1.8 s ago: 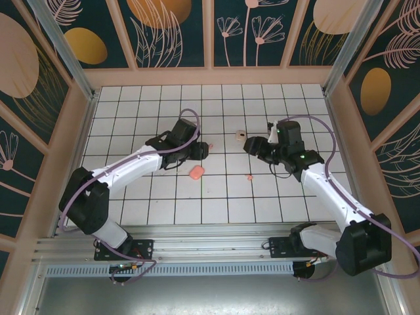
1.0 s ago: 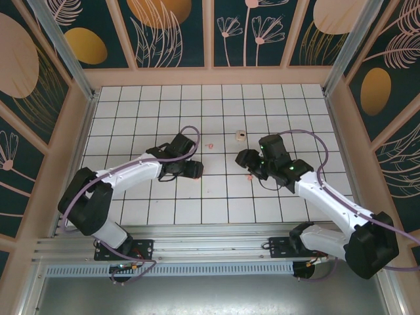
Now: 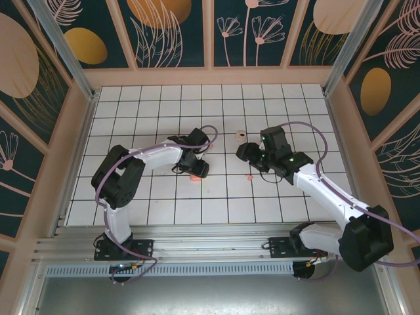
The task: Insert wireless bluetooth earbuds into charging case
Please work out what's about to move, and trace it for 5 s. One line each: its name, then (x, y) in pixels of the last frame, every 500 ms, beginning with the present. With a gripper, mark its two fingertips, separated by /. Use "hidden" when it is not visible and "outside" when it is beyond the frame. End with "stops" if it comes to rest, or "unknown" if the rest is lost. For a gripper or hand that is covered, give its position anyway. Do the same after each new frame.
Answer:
pink earbud charging case: (196, 175) (195, 175) (195, 175) (196, 172) (200, 165) (203, 159) (203, 159) (210, 151) (217, 142) (222, 135) (221, 135)
robot's left gripper: (192, 169)/(203, 173) (190, 170)/(203, 174) (188, 173)/(199, 176) (191, 167)/(199, 170) (200, 155)/(205, 162) (200, 157)/(203, 165) (201, 156)/(204, 165) (201, 151)/(206, 164) (194, 140)/(206, 159) (194, 130)/(204, 145) (207, 128)/(210, 143)
robot's right gripper: (237, 152)/(247, 157) (237, 150)/(248, 155) (237, 150)/(247, 155) (239, 150)/(248, 154) (231, 153)/(238, 155) (212, 155)/(217, 155) (204, 161)/(209, 161) (203, 160)/(204, 159) (209, 149)/(210, 148) (225, 137)/(226, 135) (225, 140)/(226, 137)

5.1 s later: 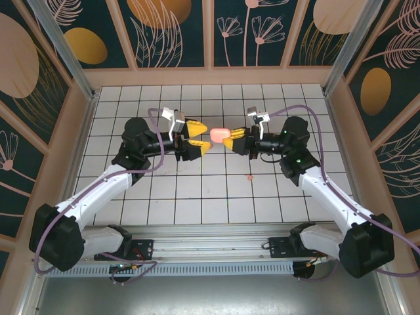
pink earbud charging case: (220, 135) (215, 136) (213, 135) (213, 137) (213, 144) (213, 144) (213, 144) (212, 143) (212, 142) stops
robot's left gripper: (207, 128)/(210, 142) (209, 131)/(210, 141) (209, 135)/(209, 139) (208, 137)/(208, 140) (207, 142)/(207, 145) (207, 143)/(207, 146) (207, 142)/(208, 146) (208, 140)/(209, 143) (208, 134)/(210, 145) (211, 135)/(212, 143) (212, 138)/(212, 142)
robot's right gripper: (224, 141)/(225, 138) (220, 142)/(220, 138) (218, 141)/(218, 137) (220, 141)/(221, 130) (221, 131)/(223, 119) (213, 136)/(215, 125) (211, 140)/(212, 131) (211, 140)/(212, 132) (212, 139)/(212, 135) stops

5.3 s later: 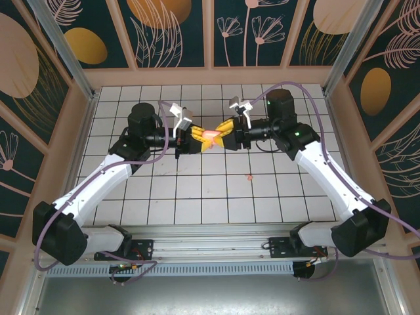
pink earbud charging case: (211, 138) (211, 136) (209, 139) (206, 144) (202, 151) (200, 153) (197, 152) (188, 147) (184, 145) stops
robot's left gripper: (211, 137)/(211, 141) (211, 136)/(211, 140) (209, 139)/(210, 142) (203, 147)/(205, 150) (200, 153)/(202, 156) (198, 155)/(200, 158) (197, 154)/(199, 157) (186, 150)/(189, 151) (181, 147)/(184, 149) stops
robot's right gripper: (215, 139)/(215, 131) (221, 129)/(223, 122) (223, 127)/(226, 119) (228, 123)/(233, 117) (237, 130)/(245, 130) (246, 153)/(255, 154) (241, 165)/(250, 166) (215, 146)/(223, 146) (206, 143)/(213, 143) (207, 144)/(212, 143) (211, 148)/(214, 147)

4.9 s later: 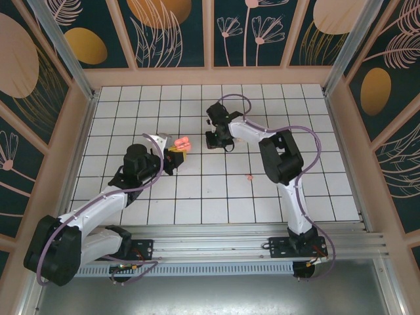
robot's right gripper: (209, 145)/(212, 144) (223, 160)/(225, 158) (222, 178)/(224, 175) (218, 186)/(219, 183) (217, 188)/(220, 181) (218, 177)/(226, 176) (219, 183)/(226, 184) (218, 185)/(225, 186) (216, 185)/(222, 186) stops

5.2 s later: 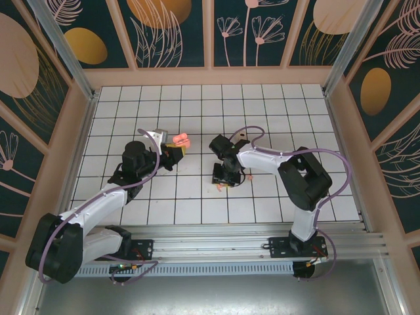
pink earbud charging case: (182, 141) (182, 142) (181, 141) (183, 145) (186, 148) (187, 149) (190, 148) (193, 146) (194, 145) stops
robot's left gripper: (181, 145)/(183, 146) (181, 145)/(183, 146) (180, 145)/(183, 146) (182, 146)/(184, 147) (185, 151)/(187, 153) (186, 152)/(188, 154) (189, 151)/(191, 154) (193, 149)/(195, 152) (193, 147)/(195, 150) (193, 145)/(195, 148) (193, 143)/(195, 146)
robot's right gripper: (214, 183)/(221, 184) (215, 184)/(220, 184) (215, 183)/(219, 184) (217, 177)/(221, 178) (210, 161)/(214, 161) (208, 147)/(211, 146) (204, 137)/(207, 136) (197, 139)/(200, 137) stops

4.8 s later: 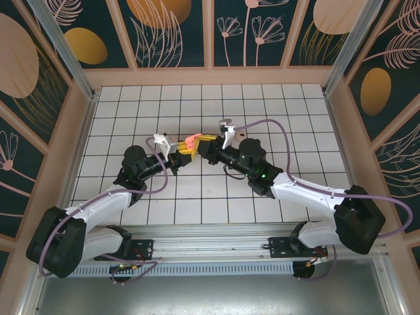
robot's right gripper: (195, 139)/(198, 137) (197, 140)/(200, 138) (194, 140)/(197, 138) (192, 140)/(195, 137) (193, 140)/(196, 137) (190, 142)/(193, 140) (189, 142)/(192, 139) (187, 142)/(192, 137) (189, 139)/(196, 134) (195, 136)/(199, 133) (188, 139)/(190, 138)

